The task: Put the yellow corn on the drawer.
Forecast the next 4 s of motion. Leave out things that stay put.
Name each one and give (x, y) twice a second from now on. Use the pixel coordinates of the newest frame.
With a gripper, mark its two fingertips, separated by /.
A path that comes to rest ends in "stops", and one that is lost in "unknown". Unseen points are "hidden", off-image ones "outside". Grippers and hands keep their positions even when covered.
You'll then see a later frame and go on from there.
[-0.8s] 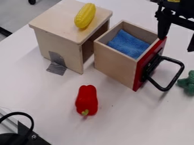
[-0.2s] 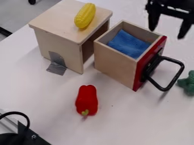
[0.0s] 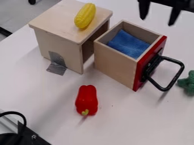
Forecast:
yellow corn: (85, 16) (85, 16) (85, 16) (85, 16) (100, 17) (118, 19) (129, 28) (129, 42) (130, 48)
black robot gripper: (143, 19)/(170, 25) outside (72, 7)/(96, 11) (72, 18)/(96, 22) (88, 23)/(110, 27) (107, 24)/(127, 29) (118, 33)/(137, 39) (118, 47)/(136, 53) (116, 52)/(139, 59)

